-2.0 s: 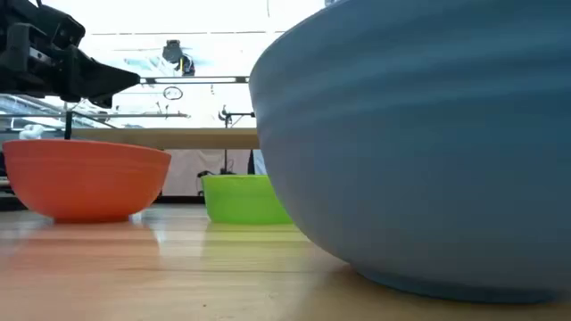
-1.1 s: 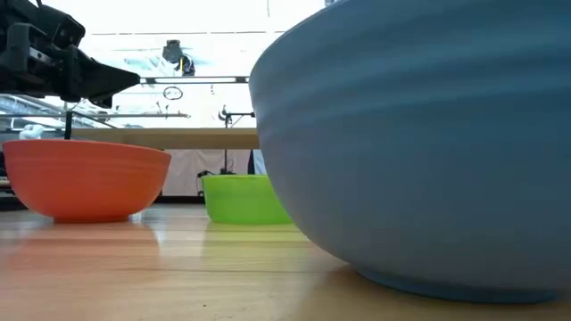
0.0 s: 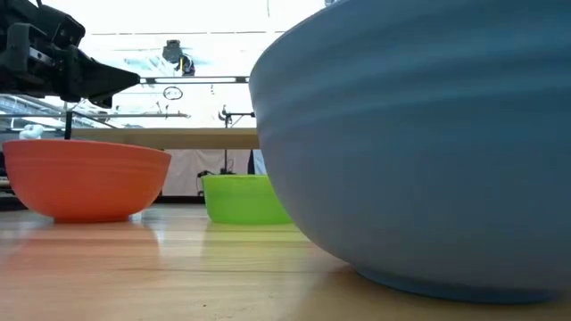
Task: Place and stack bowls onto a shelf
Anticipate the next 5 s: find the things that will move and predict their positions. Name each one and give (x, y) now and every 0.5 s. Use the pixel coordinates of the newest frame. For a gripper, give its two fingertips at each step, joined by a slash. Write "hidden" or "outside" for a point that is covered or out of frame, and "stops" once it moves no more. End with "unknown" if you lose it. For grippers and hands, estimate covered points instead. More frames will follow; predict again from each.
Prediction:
robot's left gripper: (139, 81)/(138, 80) (139, 81)/(138, 80) (139, 81)/(138, 80) (139, 81)/(138, 80) (139, 81)/(138, 80) (139, 81)/(138, 80) (140, 63)/(139, 61) (135, 5)/(133, 2) outside outside outside
robot's right gripper: (460, 78)/(460, 78) (460, 78)/(460, 78) (460, 78)/(460, 78) (460, 78)/(460, 78) (460, 78)/(460, 78) (460, 77)/(460, 77) (460, 77)/(460, 77) (460, 77)/(460, 77) (460, 77)/(460, 77) (459, 77)/(459, 77) (455, 26)/(455, 26)

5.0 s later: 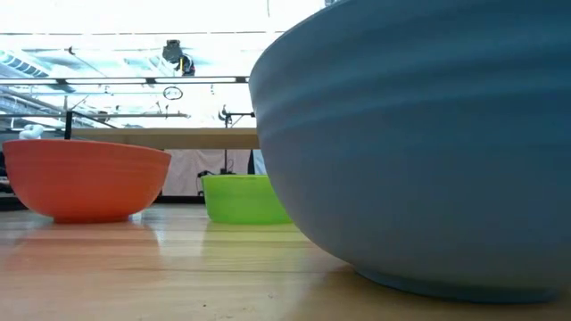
orange ribbed bowl: (87, 179) (87, 179) (87, 179) (87, 179) (87, 179) (87, 179) (98, 162) (135, 106) (162, 53) (159, 51) (150, 61)
robot's left gripper: outside outside outside (66, 32)/(1, 1) (50, 106)/outside (35, 177)/outside (38, 169)/(34, 170) (92, 107)/(90, 107) (134, 48)/(133, 48) (142, 41)/(142, 41) (143, 59)/(143, 59)
robot's right gripper: (454, 19)/(454, 19) outside outside outside outside stops

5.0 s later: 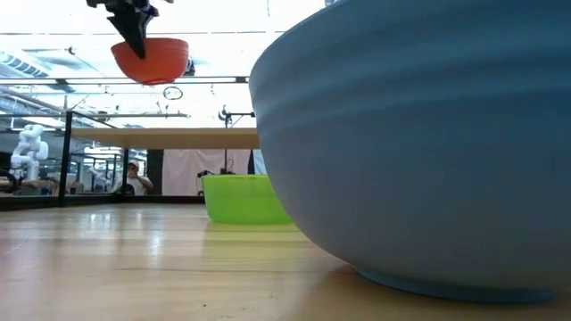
orange ribbed bowl: (150, 61) (146, 82) (141, 102) (131, 112) stops
robot's left gripper: (143, 59)/(143, 59) (142, 80)/(142, 80) (136, 102)/(135, 102) (128, 110)/(127, 110) (127, 105)/(124, 109) (136, 65)/(137, 66) (154, 18)/(149, 7) (183, 9)/outside (183, 15)/outside (173, 15)/outside (164, 9)/outside
robot's right gripper: outside outside outside outside outside outside (351, 27)/(351, 31) (384, 115)/(386, 115) (395, 155)/(394, 151) (404, 185)/(402, 179) (405, 190)/(405, 189)

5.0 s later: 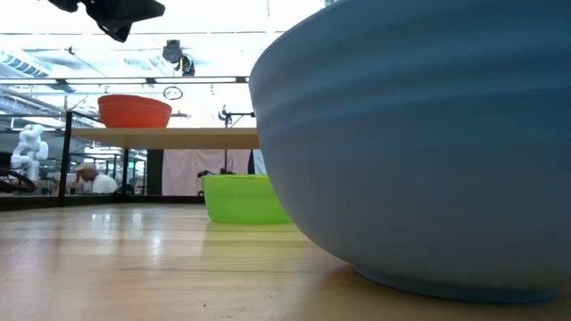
yellow translucent bowl: hidden hidden hidden hidden (278, 66) (264, 92) (255, 111) (252, 119) stops
robot's left gripper: (164, 9)/outside (159, 6)/outside (159, 6)/outside (159, 10)/outside (157, 18)/outside (158, 19)/outside (164, 31)/(144, 10) (169, 30)/(149, 9) (168, 32)/(148, 11) (169, 45)/(152, 25) (136, 76)/(110, 60)
robot's right gripper: (405, 190)/(405, 189) (383, 164)/(383, 164) (346, 83)/(346, 83) (304, 52)/(304, 52) (266, 62)/(266, 62) (254, 87)/(254, 87) (252, 103)/(252, 103) (250, 106)/(251, 105) (241, 60)/(246, 61) outside/(266, 0) (286, 9)/(288, 20)

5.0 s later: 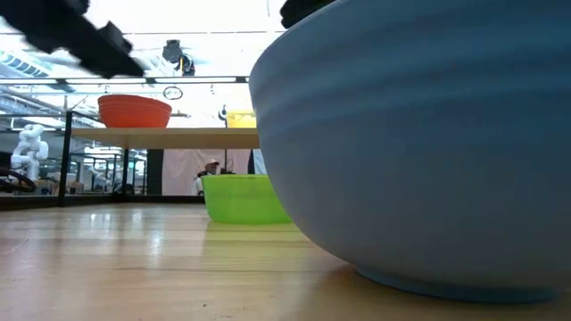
orange ribbed bowl: (135, 112) (135, 112) (135, 112) (135, 112) (135, 110) (147, 109) stops
robot's left gripper: (143, 74)/(119, 58) (154, 73)/(149, 65) (161, 73)/(171, 73) (148, 97)/(160, 101) (163, 108)/(173, 112) (186, 100)/(194, 104) (203, 67)/(207, 68) (243, 81)/(250, 82) (233, 108)/(242, 112) (226, 104)/(235, 110) (217, 101)/(225, 109)
robot's right gripper: (282, 9)/(284, 19) (326, 20)/(324, 34) (329, 20)/(326, 34) (328, 20)/(326, 33) (327, 22)/(326, 35) (327, 22)/(326, 35) (326, 22)/(325, 35) (312, 4)/(317, 17) stops

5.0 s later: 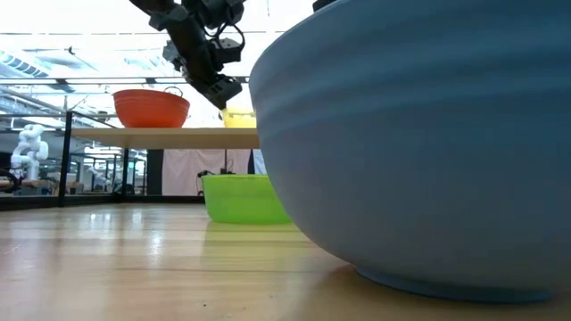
robot's left gripper: (216, 101)/(224, 109) (222, 88)/(231, 95) (226, 110)/(232, 111) (229, 109)/(234, 109) (227, 114)/(234, 112) (218, 117)/(229, 115) (223, 89)/(232, 86) (118, 68)/(129, 71) (96, 84)/(99, 86) (113, 101)/(115, 102) (122, 87)/(125, 88)
robot's right gripper: (313, 3)/(318, 16) (313, 3)/(318, 16) (313, 3)/(318, 16) (313, 3)/(318, 16) (313, 3)/(318, 16) (313, 3)/(318, 15) (314, 9)/(319, 21) (316, 14)/(321, 25) outside/(320, 13) stops

